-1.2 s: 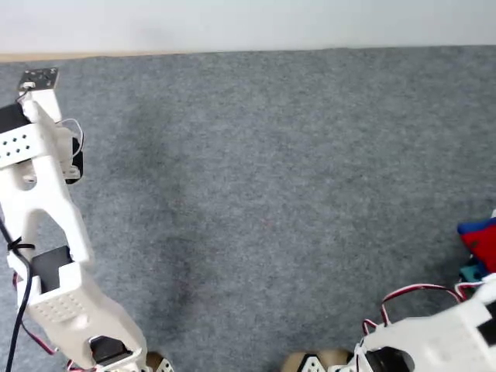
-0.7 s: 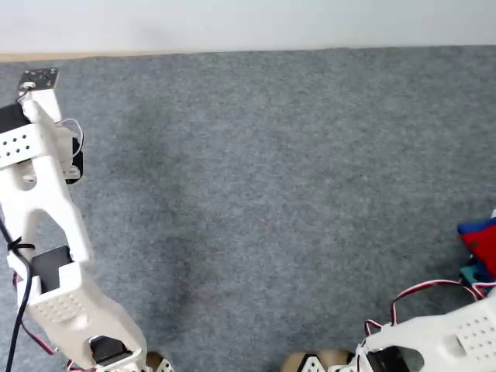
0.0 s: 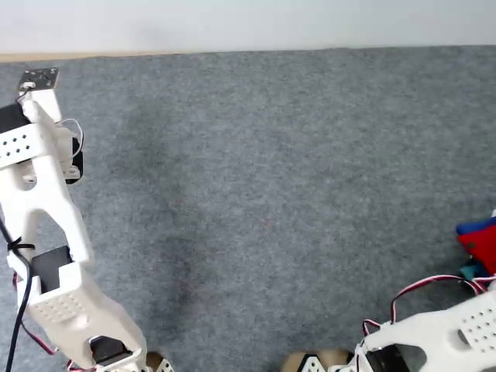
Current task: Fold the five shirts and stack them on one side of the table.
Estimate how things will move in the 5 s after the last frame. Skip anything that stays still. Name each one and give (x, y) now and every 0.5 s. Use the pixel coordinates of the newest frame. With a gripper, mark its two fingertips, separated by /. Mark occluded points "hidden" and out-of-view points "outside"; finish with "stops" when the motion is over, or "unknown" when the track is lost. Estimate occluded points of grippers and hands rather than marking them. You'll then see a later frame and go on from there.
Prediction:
left gripper: (62, 178)/(54, 177) (50, 161)/(42, 160) (65, 168)/(55, 168) (88, 211)/(78, 212) (107, 242)/(96, 244) (125, 254)/(116, 255) (136, 271)/(127, 270) (133, 260)/(124, 261) (135, 268)/(125, 269) stops
right gripper: outside outside outside (481, 202)/(473, 197) (443, 227)/(434, 224) (385, 263)/(376, 261) (357, 267)/(348, 268) (353, 279)/(344, 280) stops

